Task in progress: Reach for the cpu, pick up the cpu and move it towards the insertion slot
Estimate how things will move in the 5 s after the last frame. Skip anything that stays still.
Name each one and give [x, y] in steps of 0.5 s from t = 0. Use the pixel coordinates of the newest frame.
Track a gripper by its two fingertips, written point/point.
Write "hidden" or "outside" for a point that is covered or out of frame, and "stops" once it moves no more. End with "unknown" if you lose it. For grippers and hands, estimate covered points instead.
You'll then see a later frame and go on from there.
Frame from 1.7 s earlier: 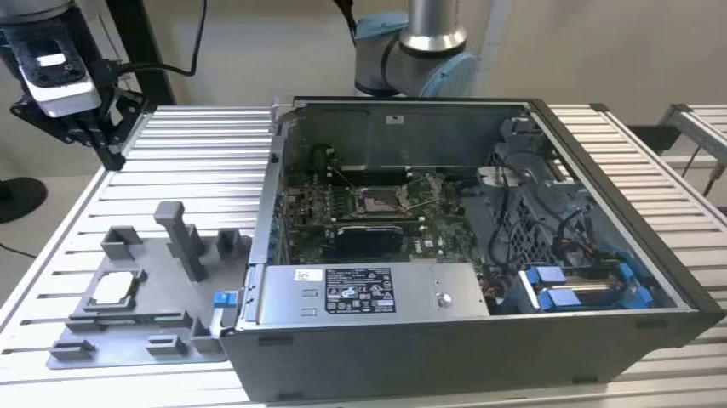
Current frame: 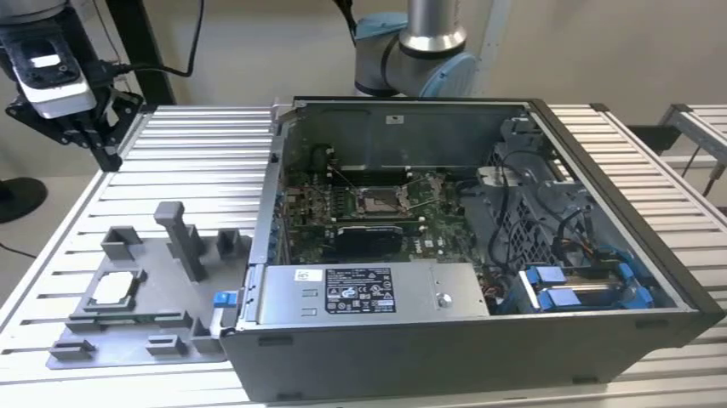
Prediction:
black two-finger gripper: [107, 169]/[114, 169] [96, 175]/[103, 175] [86, 181]/[93, 181] [76, 187]/[82, 187] [67, 192]/[74, 191] [65, 193]/[73, 192] [63, 192]/[76, 192] [46, 190]/[91, 189] [40, 190]/[98, 189] stops

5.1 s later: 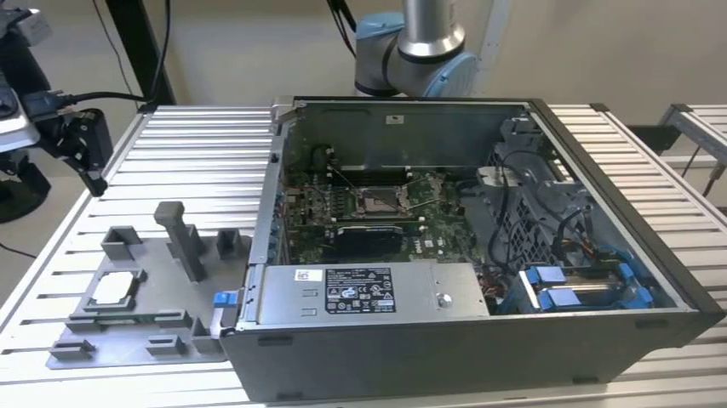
black two-finger gripper: [43, 195]/[100, 194] [45, 198]/[101, 197] [47, 200]/[102, 199] [47, 201]/[103, 200] [47, 202]/[103, 201] [48, 203]/[103, 202] [49, 204]/[104, 203] [50, 206]/[105, 204] [51, 207]/[106, 205] stops

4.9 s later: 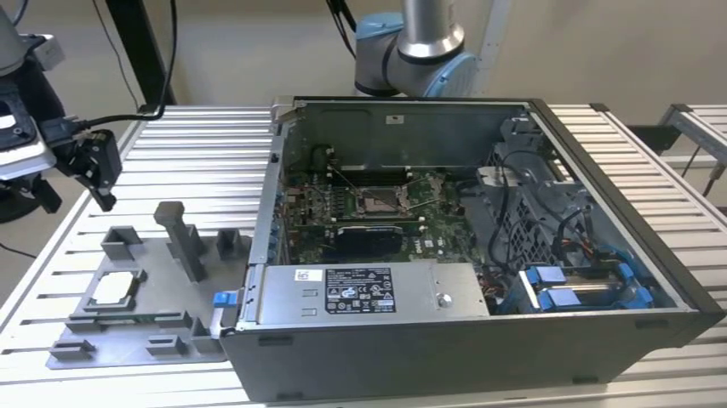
black two-finger gripper: [53, 211]/[109, 209] [55, 214]/[110, 211] [58, 216]/[112, 214] [60, 220]/[114, 217] [63, 224]/[116, 221] [66, 227]/[119, 225] [69, 231]/[121, 229] [71, 234]/[123, 233] [74, 238]/[126, 237] [77, 242]/[128, 241] [79, 245]/[130, 244]

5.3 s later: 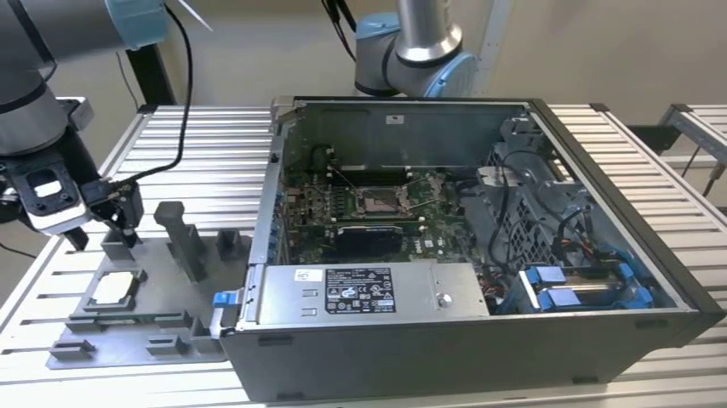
black two-finger gripper: [81, 247]/[132, 246] [83, 250]/[133, 248] [84, 253]/[134, 251] [85, 256]/[135, 254] [86, 260]/[136, 257] [87, 263]/[136, 261] [87, 266]/[136, 264] [87, 270]/[135, 267] [85, 274]/[133, 272] [83, 279]/[131, 277] [82, 284]/[131, 282]

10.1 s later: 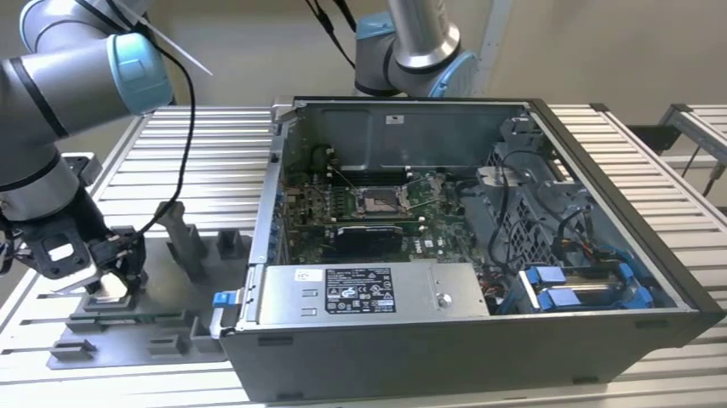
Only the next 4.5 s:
silver square CPU: [111, 286] [104, 277] [98, 270] [93, 265] [87, 259] [78, 249] [70, 240] [61, 230] [52, 218] [43, 206]
black two-finger gripper: [92, 292]/[132, 290] [85, 284]/[126, 282] [79, 277]/[120, 275] [73, 271]/[116, 269] [68, 265]/[111, 263] [60, 255]/[104, 253] [51, 245]/[96, 242] [43, 234]/[89, 231] [33, 222]/[82, 219] [24, 210]/[74, 207]

